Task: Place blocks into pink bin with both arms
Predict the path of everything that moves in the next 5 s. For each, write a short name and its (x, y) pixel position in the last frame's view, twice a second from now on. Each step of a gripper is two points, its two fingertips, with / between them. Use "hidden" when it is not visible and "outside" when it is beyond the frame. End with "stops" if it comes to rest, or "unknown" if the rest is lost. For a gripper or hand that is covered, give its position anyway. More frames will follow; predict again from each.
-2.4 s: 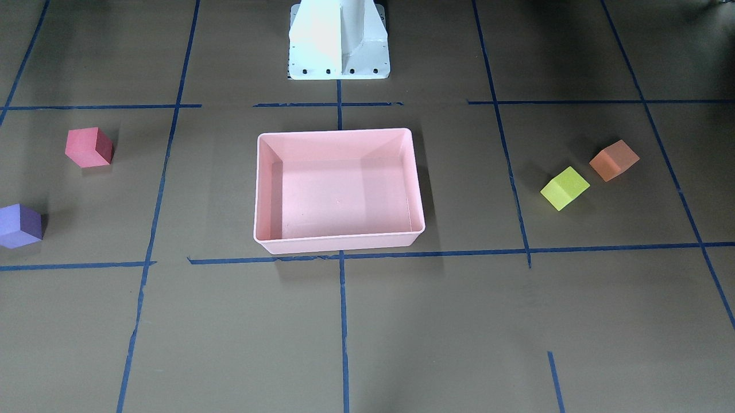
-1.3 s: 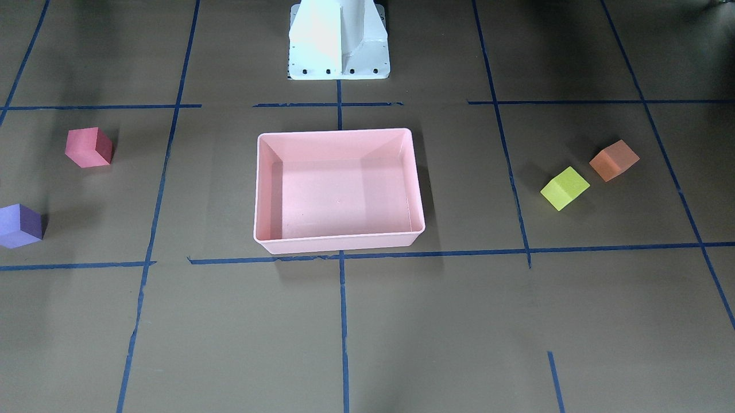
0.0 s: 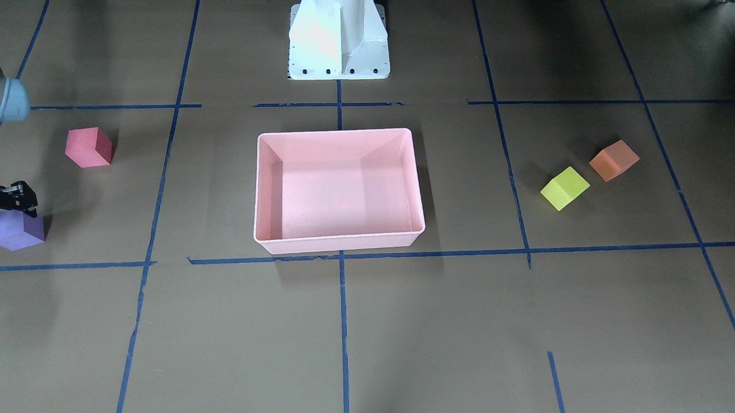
purple block: (20, 229) (105, 212) (190, 195) (275, 177) (320, 182) (365, 188) stops
robot's left gripper: outside outside outside outside outside/(697, 140) (663, 167)/(622, 152) (624, 171)/(584, 167) (609, 165)/(576, 174) (585, 164)/(555, 178) (577, 177)/(548, 192) (570, 181)/(546, 194)
robot's right gripper: (35, 213)/(1, 223) (55, 225)/(24, 235) (163, 210)/(133, 216) (290, 167)/(261, 167) (335, 139)/(291, 137) (282, 150)/(233, 152) (195, 168)/(139, 177) (165, 173)/(108, 183) (162, 172)/(104, 183) (159, 172)/(101, 182) (156, 170)/(98, 181)

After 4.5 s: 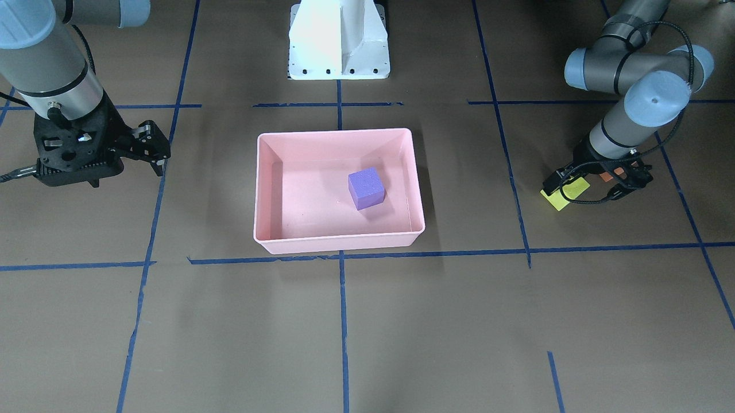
pinkish-red block: hidden hidden (88, 147) (88, 147) (88, 147) (88, 147) (88, 147) (88, 147) (100, 144) (113, 140) (137, 136)
yellow block: (565, 188) (558, 188) (528, 187) (450, 182) (371, 177) (334, 186) (320, 203) (306, 220) stops
robot's left gripper: (577, 178)/(547, 193) (569, 182)/(545, 193) (550, 177)/(532, 184) (491, 157)/(469, 163) (382, 143)/(354, 151) (354, 140)/(308, 152) (352, 140)/(306, 151) (350, 138)/(304, 149) (351, 138)/(305, 148) (372, 136)/(326, 141) (448, 141)/(402, 138)
robot's right gripper: (159, 172)/(101, 182) (155, 169)/(97, 181) (102, 155)/(43, 168) (53, 139)/outside (34, 131)/outside (61, 139)/(15, 148) (105, 146)/(63, 153) (105, 145)/(63, 151) (103, 147)/(72, 150) (117, 138)/(89, 143) (151, 134)/(122, 139)

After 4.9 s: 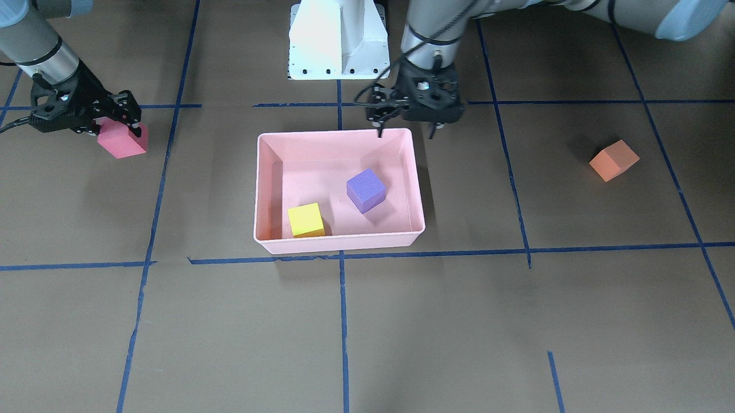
pinkish-red block: (122, 138) (181, 133) (272, 138) (314, 179) (328, 194) stops
robot's left gripper: (424, 138)/(378, 137) (527, 155)/(480, 145) (623, 158)/(575, 144) (648, 147)/(603, 136) (656, 147)/(619, 148) (637, 151)/(607, 159) (623, 148)/(593, 156) (621, 146)/(591, 153) (619, 145)/(589, 151) (645, 149)/(612, 155) (645, 156)/(611, 163)
robot's right gripper: (138, 134)/(110, 140) (204, 130)/(172, 133) (293, 136)/(260, 135) (320, 137)/(273, 136) (284, 133)/(234, 136) (265, 130)/(215, 133) (257, 131)/(208, 134) stops

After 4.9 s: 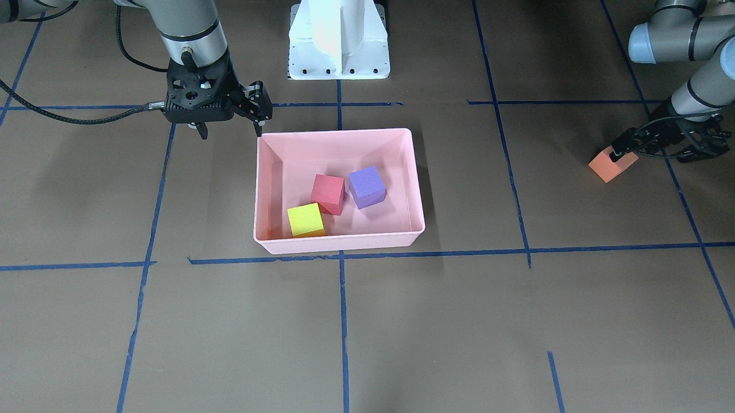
orange block: (613, 162) (613, 162) (613, 162) (611, 163) (602, 165) (548, 186) (480, 200) (404, 209) (349, 216) stops
robot's left gripper: (647, 154)/(613, 159) (640, 160)/(607, 167) (630, 158)/(597, 165) (625, 158)/(592, 164) (610, 163)/(586, 166) (565, 184)/(539, 186) (475, 183)/(446, 185) (399, 175)/(355, 181) (430, 165)/(385, 168) (527, 182)/(481, 175) (723, 180)/(673, 167)
robot's right gripper: (258, 133)/(208, 135) (258, 133)/(208, 135) (258, 133)/(209, 136) (258, 133)/(209, 136) (243, 138)/(193, 144) (181, 150)/(126, 160) (67, 152)/(8, 170) outside outside outside outside

